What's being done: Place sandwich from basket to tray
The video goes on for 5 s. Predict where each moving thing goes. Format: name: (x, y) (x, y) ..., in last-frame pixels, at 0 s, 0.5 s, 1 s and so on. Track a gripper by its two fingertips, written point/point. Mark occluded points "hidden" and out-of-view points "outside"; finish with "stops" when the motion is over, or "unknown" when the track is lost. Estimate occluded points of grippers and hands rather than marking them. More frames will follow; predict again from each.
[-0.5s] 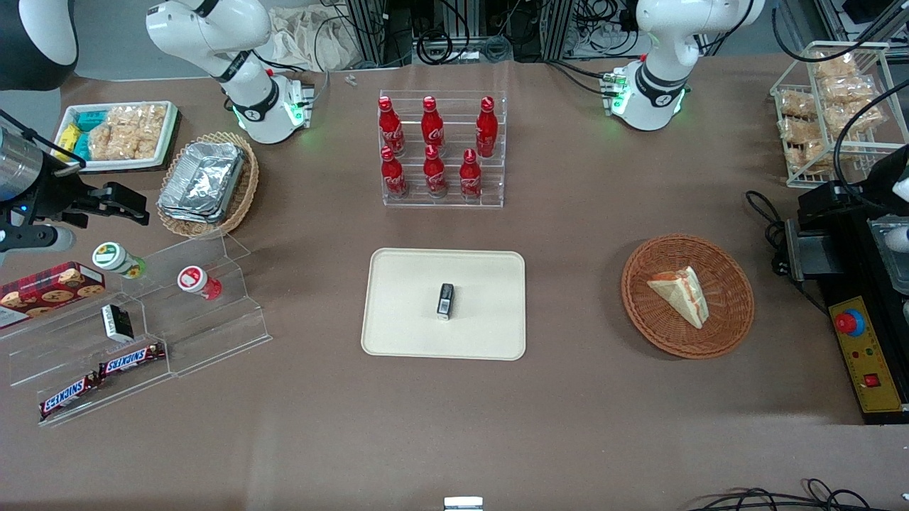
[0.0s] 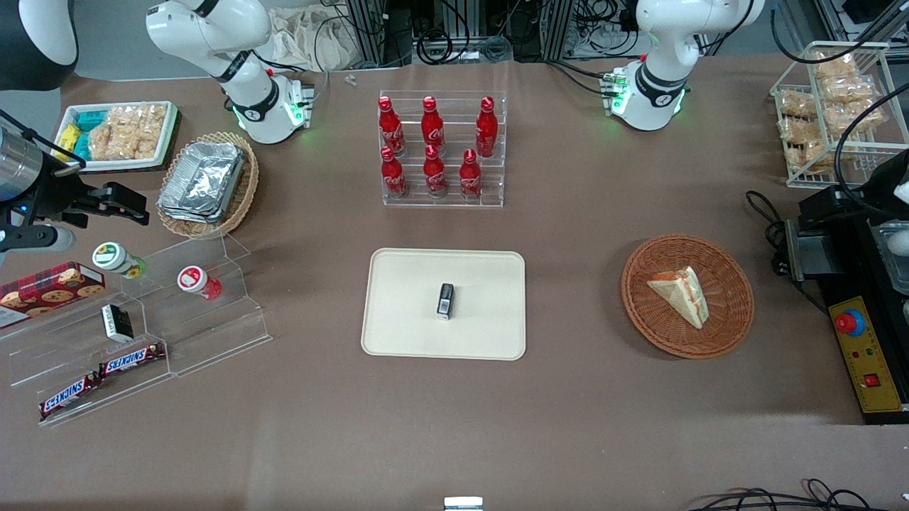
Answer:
wrapped triangular sandwich: (682, 294) (682, 294) (682, 294) (682, 294) (682, 294) (682, 294) (683, 293) (700, 263) (666, 267) (602, 292) (538, 301)
gripper: (802, 232)/(864, 229) (766, 256)/(820, 249) (722, 278)/(758, 256) (691, 298)/(716, 271) (681, 302)/(704, 275) (676, 305)/(694, 283) (682, 297)/(689, 287) (702, 266)/(709, 258) (673, 261)/(681, 256) (602, 276)/(612, 273) (533, 290)/(542, 289)

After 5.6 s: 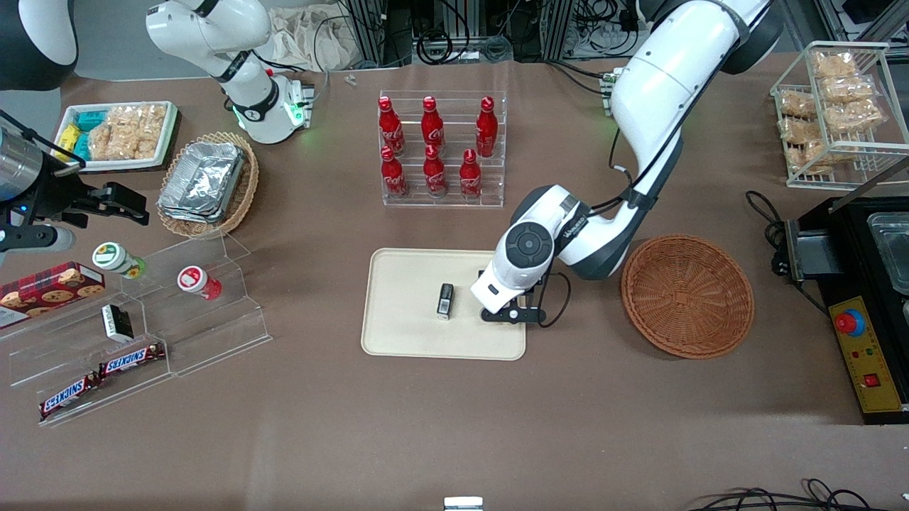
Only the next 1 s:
gripper: (502, 288)/(510, 288) (499, 289)/(514, 290) (509, 286)/(550, 285)

